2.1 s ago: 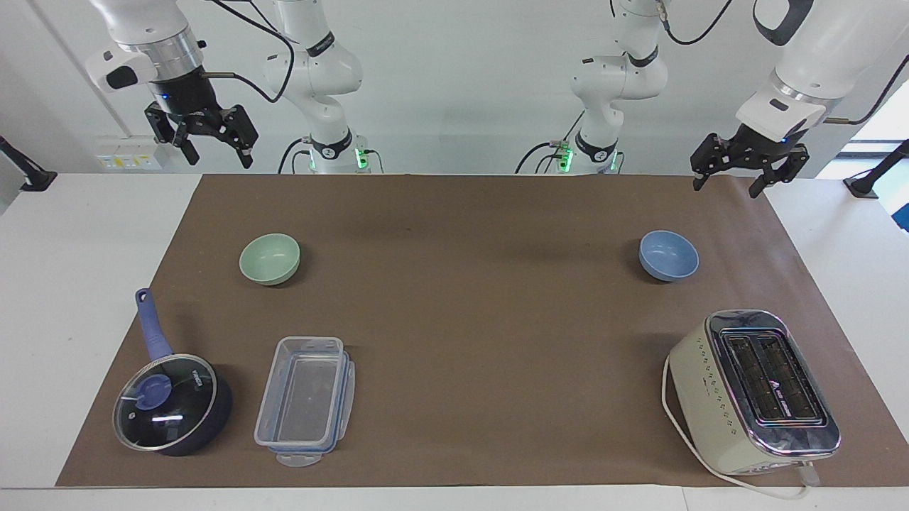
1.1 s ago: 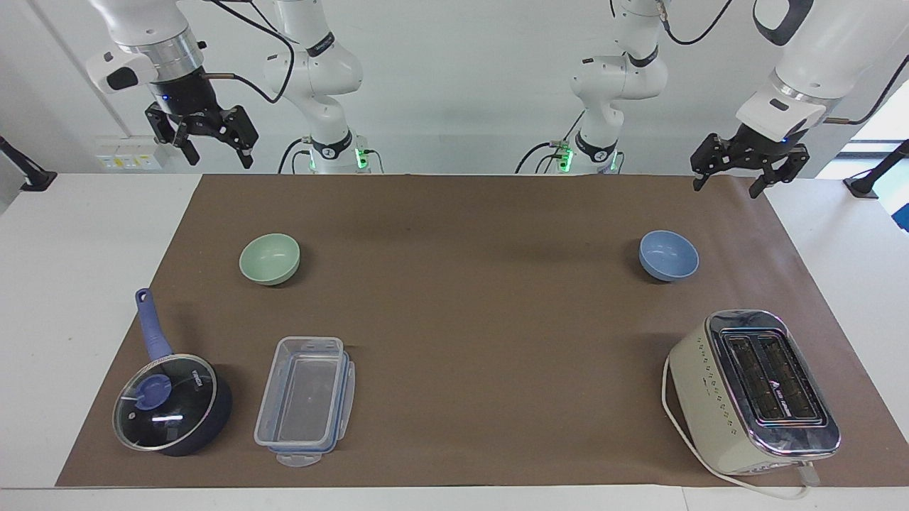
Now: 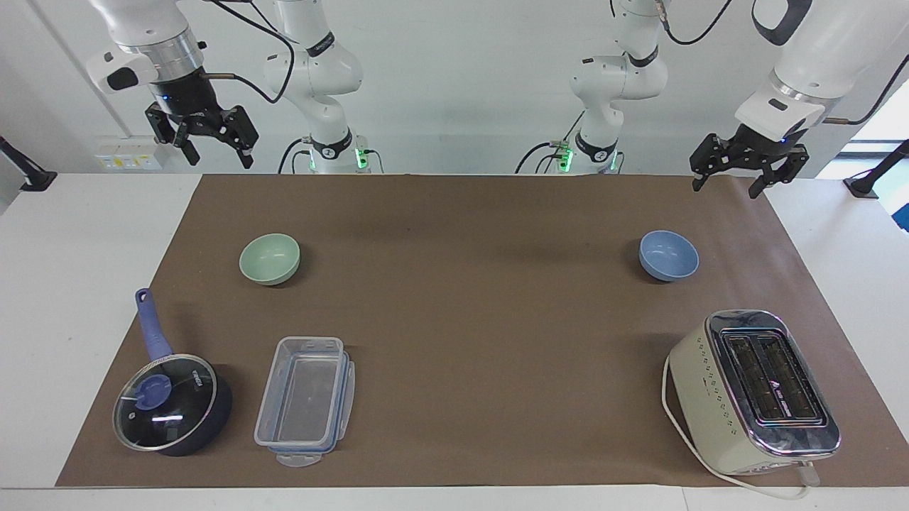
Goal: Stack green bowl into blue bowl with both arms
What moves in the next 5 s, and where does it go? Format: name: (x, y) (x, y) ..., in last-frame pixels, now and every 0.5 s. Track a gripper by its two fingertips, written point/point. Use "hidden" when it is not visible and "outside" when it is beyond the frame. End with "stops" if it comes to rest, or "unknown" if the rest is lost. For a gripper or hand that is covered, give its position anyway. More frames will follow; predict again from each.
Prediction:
robot's left gripper: (699, 187)/(752, 194) (700, 187)/(752, 194) (700, 187)/(752, 194) (699, 187)/(751, 194) (699, 187)/(751, 194) (700, 188)/(752, 194) (699, 188)/(751, 194) (702, 194)/(754, 200) (707, 208)/(753, 216) (713, 223)/(754, 234) (713, 232)/(750, 244)

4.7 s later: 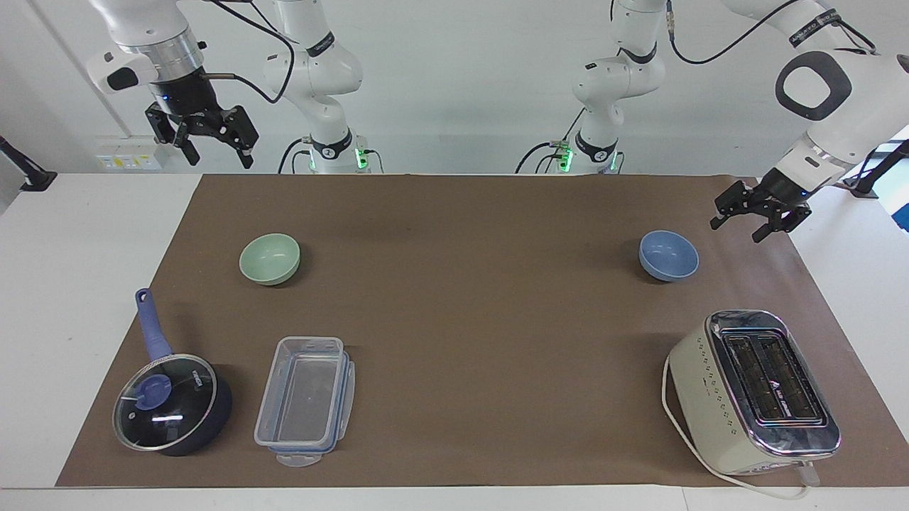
blue bowl: (669, 255) (669, 255) (669, 255) (669, 255) (669, 255) (669, 255) (669, 251) (669, 248) (664, 245) (632, 243) (569, 248)
robot's left gripper: (716, 227)/(755, 239) (710, 235)/(746, 248) (702, 246)/(735, 261) (694, 248)/(723, 262) (685, 250)/(709, 261) (686, 252)/(706, 261) (691, 256)/(697, 259) (693, 258)/(694, 258) (692, 255)/(694, 256) (660, 251)/(662, 252) (598, 255)/(600, 256)

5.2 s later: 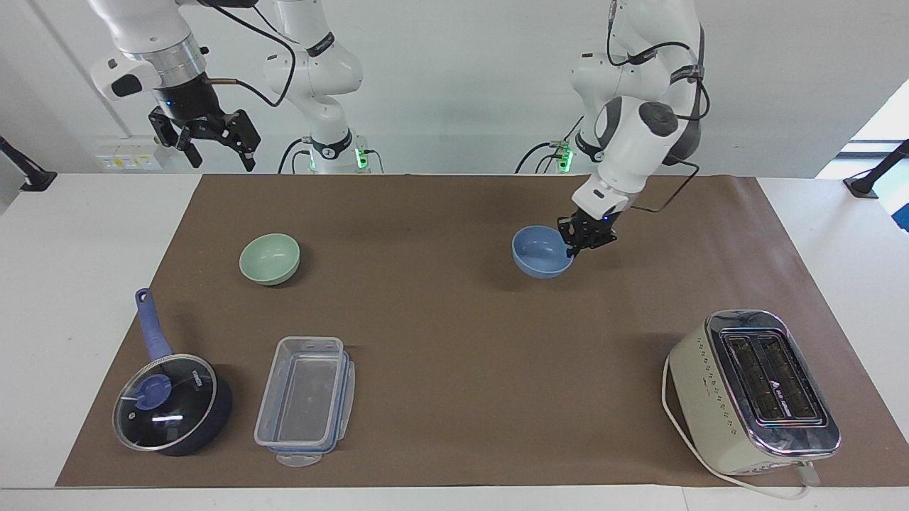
blue bowl: (541, 251) (481, 255) (473, 257) stops
green bowl: (270, 260) (270, 260) (270, 260) (270, 260) (270, 260) (271, 259) (269, 257) (283, 234) (361, 233) (441, 246) (465, 247)
robot's left gripper: (568, 256)/(570, 256) (508, 257)/(510, 257) (498, 259)/(499, 259) (491, 257)/(511, 259) (561, 238)/(602, 243) (648, 218)/(695, 225) (692, 193)/(746, 200) (690, 193)/(742, 201) (698, 184)/(750, 192) stops
robot's right gripper: (200, 165)/(250, 168) (200, 202)/(248, 202) (207, 241)/(250, 239) (219, 261)/(259, 258) (225, 267)/(263, 263) (240, 269)/(254, 267) (240, 262)/(242, 262) (251, 240)/(253, 240) (328, 237)/(330, 237) (410, 245)/(412, 245) (434, 245)/(436, 245)

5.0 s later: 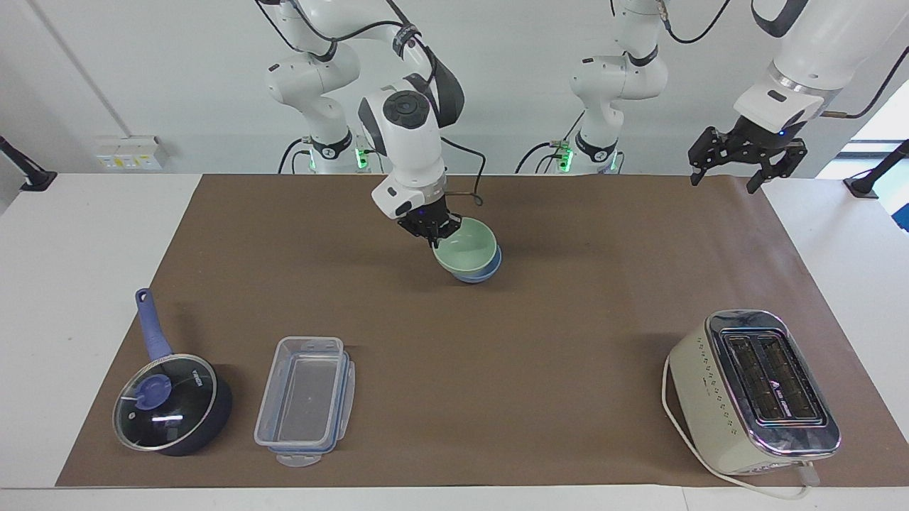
robot's right gripper: (434, 245)/(436, 245) (441, 243)/(443, 243) (443, 245)/(445, 246) (446, 246)/(448, 246) (445, 248)/(447, 248) (445, 248)/(446, 248) (445, 248)/(447, 248) (443, 248)/(449, 248) (435, 247)/(461, 248) (391, 252)/(431, 254) (331, 242)/(373, 245)

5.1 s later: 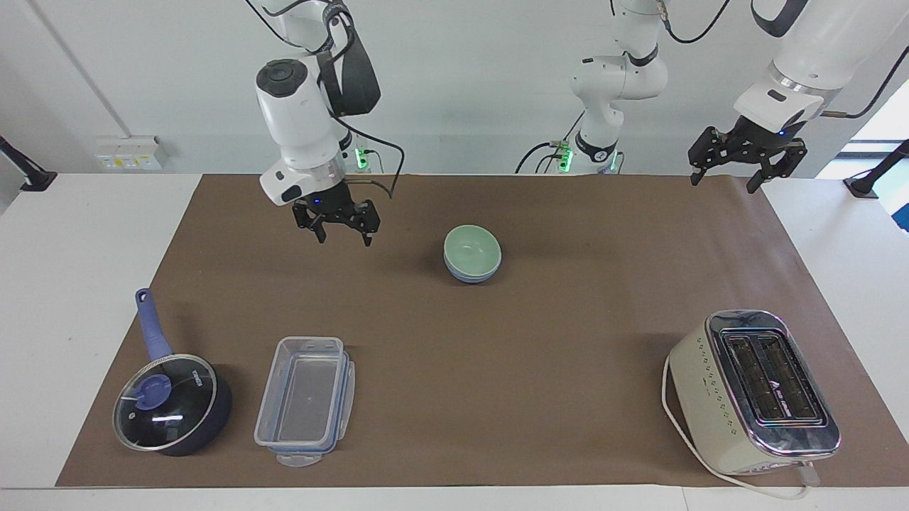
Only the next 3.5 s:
robot's right gripper: (324, 240)/(366, 243) (274, 226)/(315, 230) (237, 220)/(280, 224) (216, 185)/(263, 188) (205, 166)/(257, 168) stops

